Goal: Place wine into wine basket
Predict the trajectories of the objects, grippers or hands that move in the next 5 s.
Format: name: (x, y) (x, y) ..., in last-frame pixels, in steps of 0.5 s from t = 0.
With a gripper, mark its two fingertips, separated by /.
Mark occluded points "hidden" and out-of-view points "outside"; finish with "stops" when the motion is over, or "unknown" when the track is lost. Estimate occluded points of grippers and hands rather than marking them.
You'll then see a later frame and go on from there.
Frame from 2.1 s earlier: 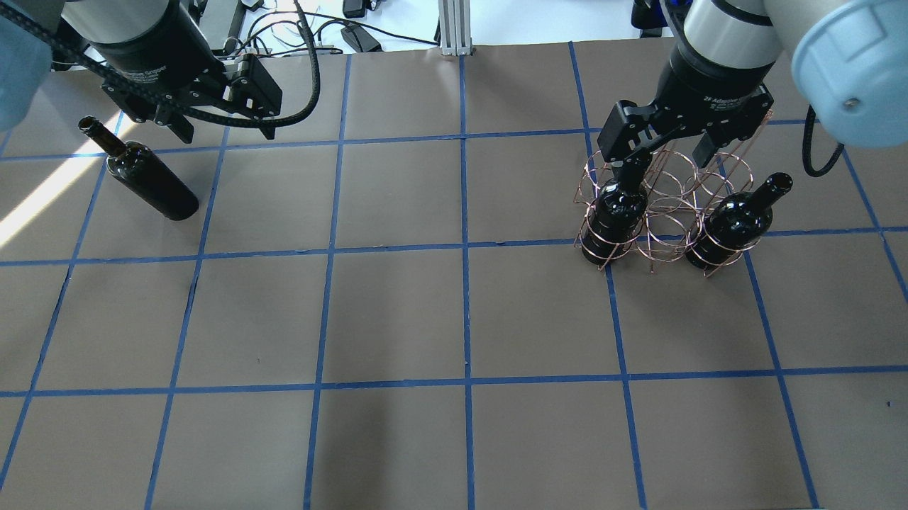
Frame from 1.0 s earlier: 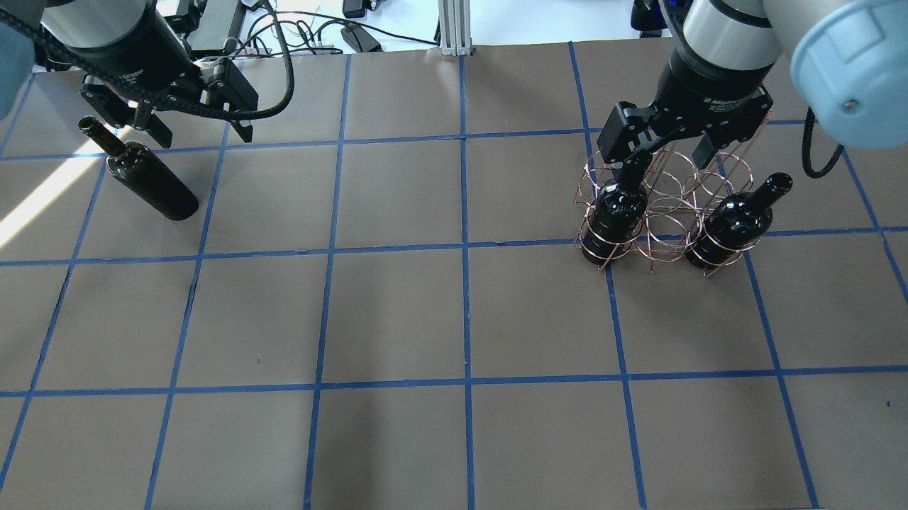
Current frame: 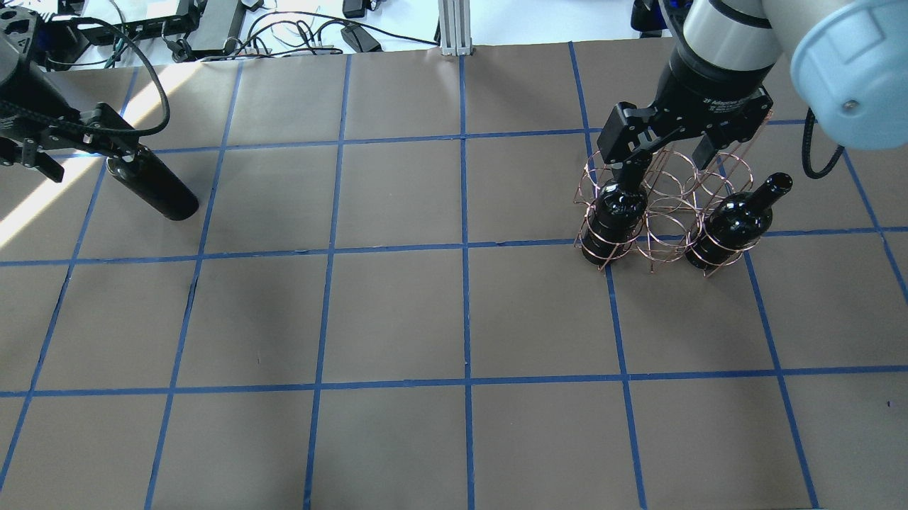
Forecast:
dark wine bottle: (146, 176) (146, 176) (146, 176) (146, 176) (146, 176) (146, 176) (147, 176) (148, 174) (142, 167) (139, 153) (148, 148)
robot's left gripper: (62, 176)/(132, 170) (30, 177)/(96, 176) (20, 140)/(84, 141) (27, 120)/(88, 120) (55, 126)/(111, 125) (75, 132)/(128, 130) (88, 137)/(126, 136) (99, 137)/(118, 136) (93, 129)/(112, 129) (76, 109)/(97, 109) (64, 96)/(87, 97)

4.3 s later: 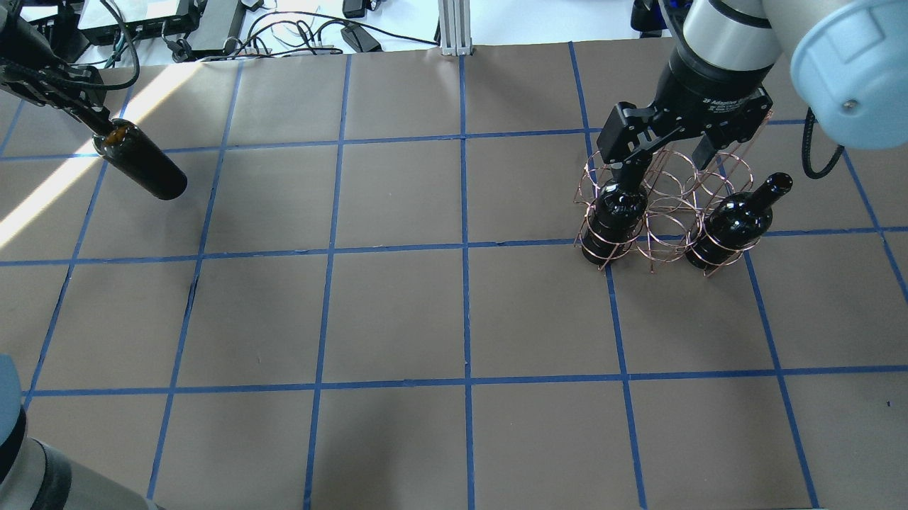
dark wine bottle: (135, 154) (144, 150) (154, 145) (189, 144) (250, 146) (301, 150) (319, 158) (325, 170) (323, 217) (323, 266) (345, 285)
robot's left gripper: (83, 116)/(103, 116) (66, 100)/(88, 101) (79, 95)/(102, 96) (135, 97)/(160, 95) (208, 101)/(232, 96) (263, 108)/(287, 101) (284, 116)/(308, 108) (287, 130)/(311, 122) (285, 181)/(310, 173) (287, 236)/(312, 228) (312, 252)/(336, 243)

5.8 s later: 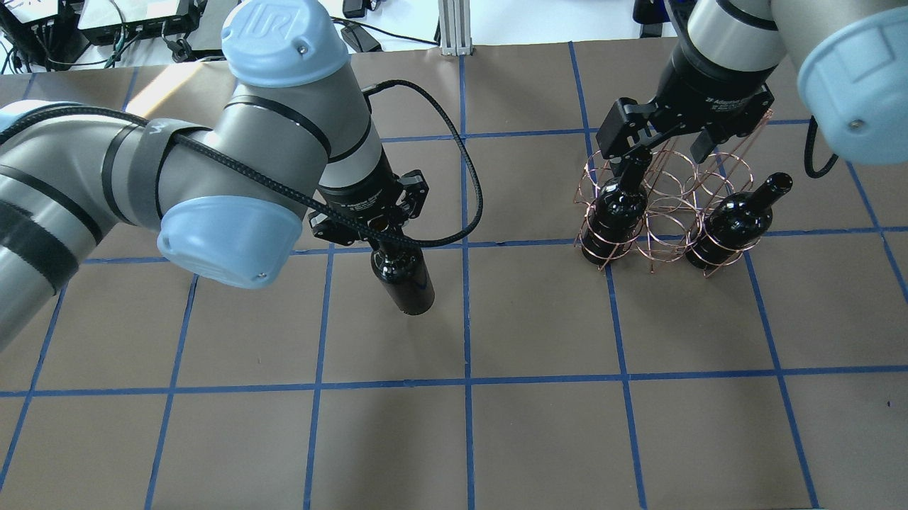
dark wine bottle: (402, 272) (406, 277) (410, 291) (412, 298) (410, 301) (404, 297) (408, 296) stops
robot's left gripper: (375, 243)/(398, 234) (382, 245)/(404, 236) (388, 261)/(410, 253) (393, 270)/(416, 262) (388, 275)/(410, 267) (383, 271)/(406, 263) (387, 269)/(410, 262) (389, 269)/(411, 262) (390, 273)/(412, 265) (374, 274)/(418, 261) (363, 274)/(426, 255)
robot's right gripper: (618, 168)/(695, 156) (621, 168)/(698, 156) (622, 170)/(699, 157) (621, 171)/(697, 159) (622, 187)/(700, 176) (622, 184)/(699, 172) (621, 182)/(698, 170) (618, 176)/(694, 164) (621, 174)/(697, 161) (622, 176)/(699, 164) (603, 185)/(681, 171)

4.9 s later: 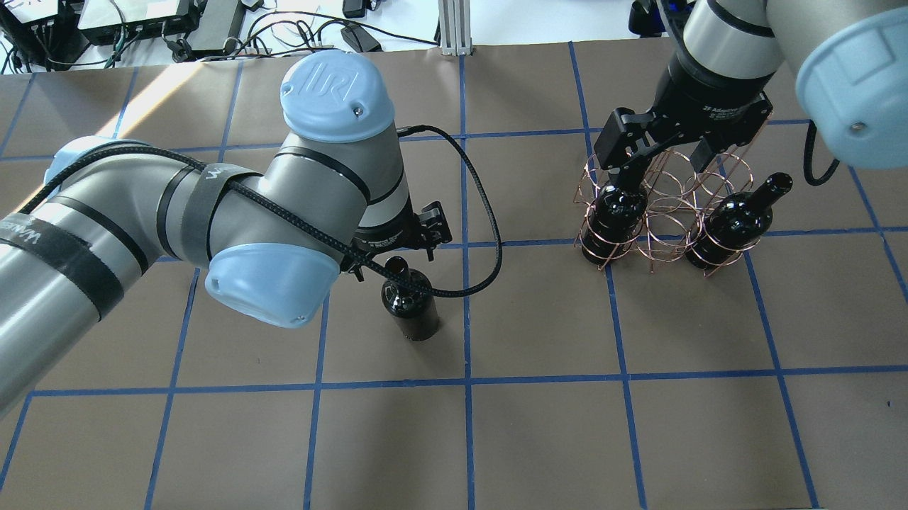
robot's left gripper: (363, 274)/(426, 255) (365, 268)/(428, 249) (358, 239)/(428, 222) (345, 219)/(422, 203) (320, 204)/(399, 194) (239, 174)/(318, 170) (151, 149)/(230, 148) (108, 155)/(188, 148) (119, 160)/(198, 154) stops
robot's right gripper: (616, 180)/(693, 167) (562, 203)/(640, 187) (547, 210)/(627, 197) (546, 218)/(625, 205) (539, 228)/(618, 215) (507, 243)/(585, 232) (441, 256)/(514, 252) (398, 275)/(469, 275) (379, 289)/(448, 292) (388, 285)/(458, 287) (409, 281)/(480, 279)

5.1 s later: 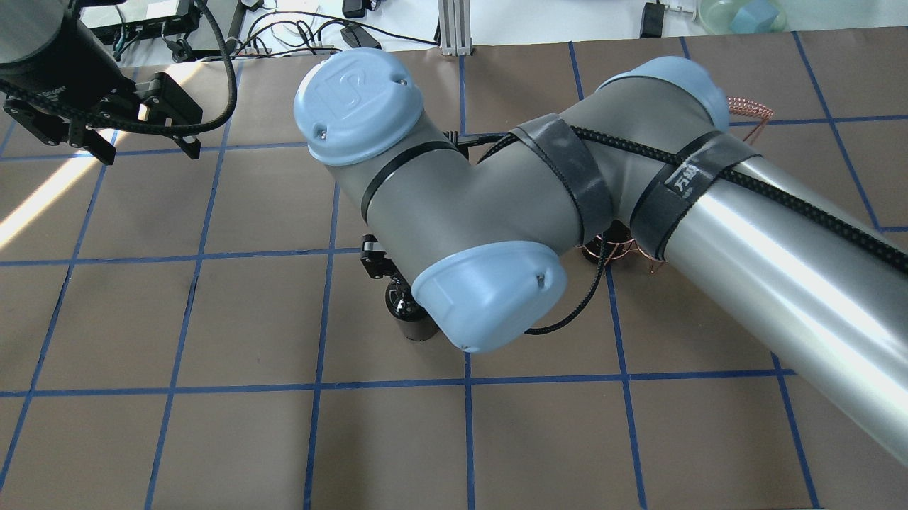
dark wine bottle: (411, 300) (411, 300) (411, 300) (411, 300) (414, 300) (417, 299) (424, 297) (466, 300) (558, 306) (623, 287) (667, 270)
robot's right gripper: (414, 280)/(486, 277) (413, 278)/(486, 275) (382, 272)/(451, 273) (374, 263)/(437, 264) (383, 270)/(436, 271) (393, 279)/(432, 280) (399, 277)/(422, 278) (439, 268)/(464, 269) (547, 274)/(578, 270) (615, 249)/(647, 243) (670, 229)/(703, 225)

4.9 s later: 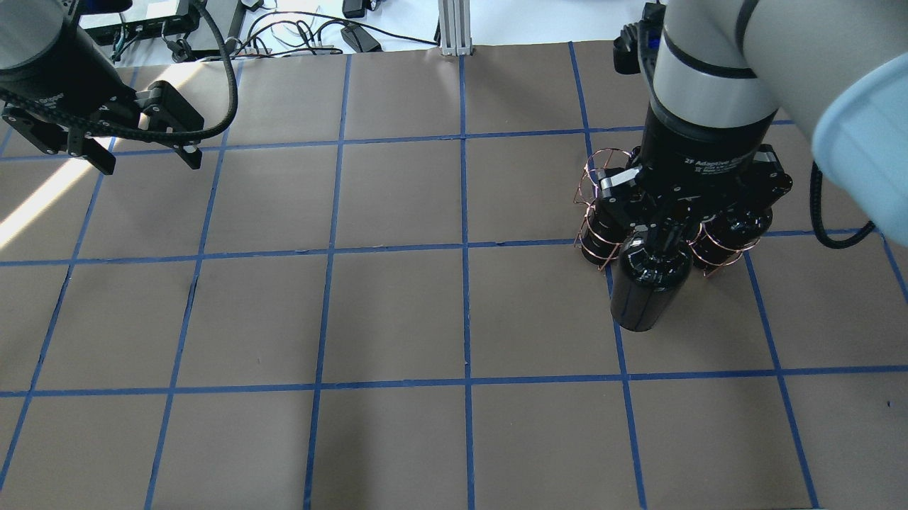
dark wine bottle: (653, 275) (691, 240) (724, 198) (719, 182) (705, 176) (700, 181) (696, 185) (692, 191) (686, 205) (681, 218) (682, 218)
robot's left gripper: (115, 168)/(196, 162) (114, 168)/(195, 163) (111, 168)/(193, 163) (113, 168)/(194, 163) (113, 168)/(194, 161) (139, 174)/(221, 163) (189, 179)/(269, 175) (195, 162)/(273, 166) (200, 157)/(277, 161) (215, 155)/(290, 156) (210, 153)/(286, 154)
robot's right gripper: (651, 236)/(684, 231) (715, 205)/(749, 201) (749, 146)/(782, 144) (752, 131)/(784, 129) (725, 126)/(753, 124) (721, 128)/(749, 125) (717, 135)/(743, 132) (710, 147)/(735, 144) (701, 162)/(725, 159) (694, 186)/(716, 184) (682, 154)/(729, 149)

